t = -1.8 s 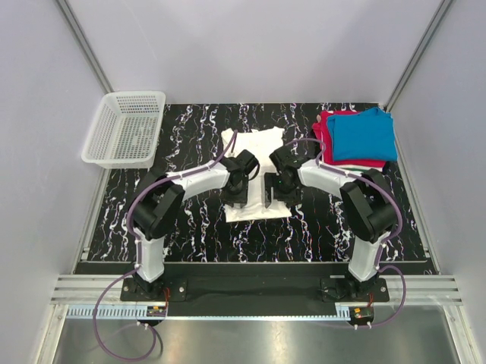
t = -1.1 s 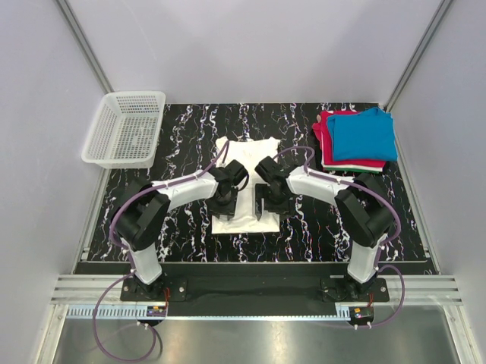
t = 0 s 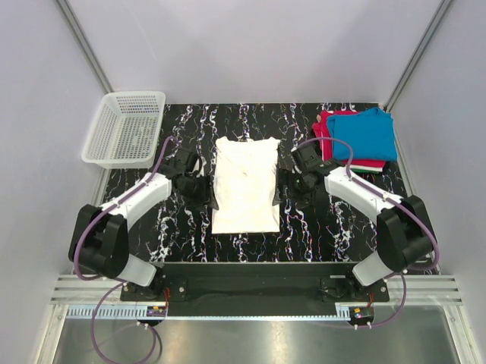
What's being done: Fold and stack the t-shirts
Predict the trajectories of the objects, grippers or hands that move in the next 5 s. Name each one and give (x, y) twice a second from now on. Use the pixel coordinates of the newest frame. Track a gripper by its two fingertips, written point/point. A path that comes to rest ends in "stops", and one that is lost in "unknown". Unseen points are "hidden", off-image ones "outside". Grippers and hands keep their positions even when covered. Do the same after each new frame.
robot's left gripper: (207, 211)/(218, 208) (210, 223)/(221, 219) (208, 224)/(219, 220) (208, 225)/(219, 220) (208, 224)/(219, 220) (208, 225)/(219, 221) (208, 226)/(219, 222) (210, 230)/(220, 226) (213, 232)/(220, 229) (217, 231)/(217, 231) (214, 226)/(214, 226)
robot's right gripper: (274, 203)/(295, 205) (268, 212)/(288, 214) (265, 215)/(284, 217) (259, 215)/(276, 218) (267, 213)/(286, 217) (266, 210)/(286, 215) (264, 218)/(283, 222) (262, 222)/(281, 226) (262, 223)/(277, 227) (269, 228)/(269, 228) (271, 224)/(271, 224)

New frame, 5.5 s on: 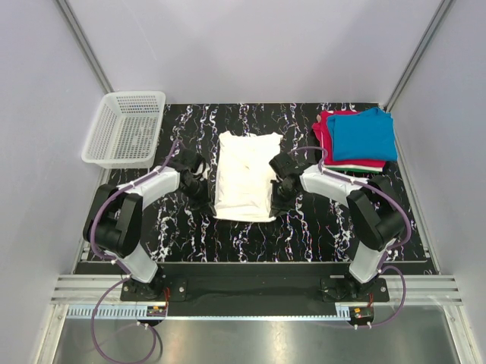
white t-shirt: (248, 177) (249, 168) (252, 161) (255, 155) (258, 150) (259, 144) (257, 137) (258, 134) stops
robot's left gripper: (215, 214)/(215, 214) (218, 195)/(218, 195) (225, 164)/(225, 164) (231, 147)/(231, 147) (234, 140)/(234, 140) (234, 136)/(234, 136) (235, 127)/(235, 127) (231, 120)/(236, 118) (241, 140)/(245, 139) (249, 145)/(252, 144) (246, 146)/(249, 146)
robot's right gripper: (272, 215)/(272, 215) (274, 202)/(274, 202) (278, 162)/(278, 162) (280, 151)/(280, 151) (279, 143)/(279, 143) (275, 142)/(275, 142) (272, 133)/(272, 133) (277, 126)/(283, 127) (275, 103)/(285, 104) (275, 132)/(283, 133) (274, 140)/(282, 141)

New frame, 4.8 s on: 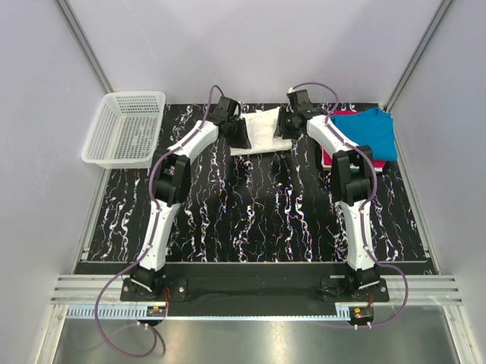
white t-shirt: (260, 133) (260, 133) (259, 148) (256, 172) (252, 202) stops
robot's left gripper: (248, 147)/(251, 146) (247, 150)/(247, 150) (246, 162)/(246, 162) (236, 195)/(236, 195) (231, 226)/(231, 226) (221, 180)/(228, 180) (216, 184)/(223, 184) (218, 187)/(224, 187) stops
robot's right gripper: (275, 135)/(283, 136) (277, 141)/(277, 141) (278, 153)/(278, 153) (272, 192)/(272, 192) (272, 216)/(272, 216) (265, 177)/(280, 176) (278, 187)/(292, 187) (275, 187)/(289, 187) (273, 189)/(287, 189) (272, 186)/(286, 186) (271, 186)/(285, 186)

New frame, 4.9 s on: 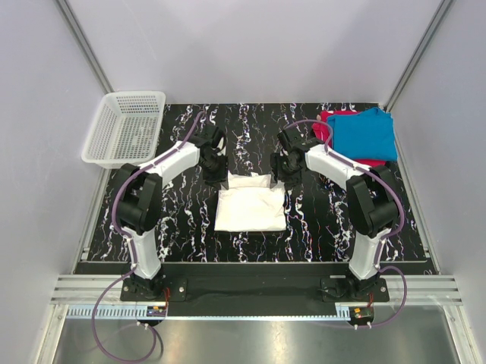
white t-shirt: (251, 203) (251, 203) (251, 203) (250, 202) (250, 196) (251, 187) (254, 177) (261, 168) (266, 163) (267, 162) (268, 159)
robot's left gripper: (221, 188)/(228, 188) (221, 192)/(227, 191) (225, 191)/(225, 191) (225, 189)/(225, 189) (226, 177)/(226, 177) (227, 162)/(227, 162) (233, 153)/(233, 153) (242, 137)/(242, 137) (253, 147)/(253, 147) (254, 149)/(254, 149) (247, 146)/(248, 146)
robot's right gripper: (271, 186)/(285, 186) (271, 188)/(283, 188) (275, 187)/(275, 187) (275, 188)/(275, 188) (276, 179)/(276, 179) (278, 176)/(278, 176) (277, 163)/(277, 163) (281, 153)/(281, 153) (287, 154)/(287, 154) (296, 154)/(296, 154) (296, 141)/(300, 142)

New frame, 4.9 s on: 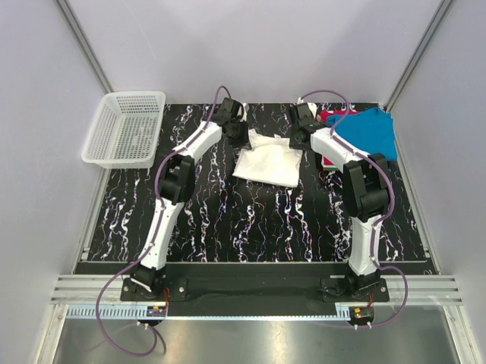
white t-shirt: (269, 159) (267, 158) (267, 158) (267, 158) (266, 159) (266, 162) (266, 163) (266, 166) (264, 179) (259, 200) (254, 212)
robot's left gripper: (250, 147)/(250, 147) (241, 148)/(244, 147) (243, 148)/(245, 148) (252, 170)/(253, 170) (248, 182)/(248, 182) (246, 192)/(246, 192) (248, 164)/(250, 165) (249, 174)/(249, 174) (247, 196)/(247, 196) (242, 225)/(242, 225) (237, 217)/(244, 218)
robot's right gripper: (298, 145)/(298, 145) (295, 133)/(303, 133) (289, 140)/(296, 141) (283, 170)/(289, 171) (286, 175)/(286, 175) (285, 182)/(285, 182) (285, 184)/(285, 184) (285, 185)/(285, 185) (286, 194)/(286, 194) (280, 213)/(280, 213) (274, 200)/(282, 200)

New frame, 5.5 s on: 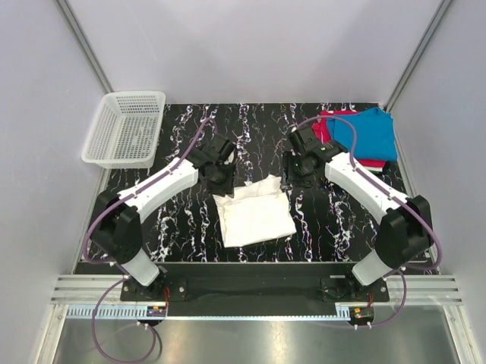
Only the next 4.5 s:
white t-shirt: (254, 212) (254, 212) (254, 212) (254, 212) (255, 211) (254, 204) (249, 192) (243, 178) (239, 176) (236, 173)
robot's left gripper: (225, 195)/(233, 196) (226, 199)/(234, 199) (228, 203)/(235, 204) (232, 206)/(232, 206) (231, 205)/(231, 205) (228, 194)/(228, 194) (228, 176)/(228, 176) (218, 175)/(218, 175) (211, 169)/(211, 169) (210, 171)/(210, 171)
robot's right gripper: (282, 186)/(294, 186) (280, 192)/(293, 192) (279, 195)/(292, 195) (283, 200)/(283, 200) (281, 191)/(281, 191) (280, 181)/(280, 181) (273, 158)/(273, 158) (260, 148)/(260, 148) (254, 154)/(254, 154) (252, 147)/(255, 147)

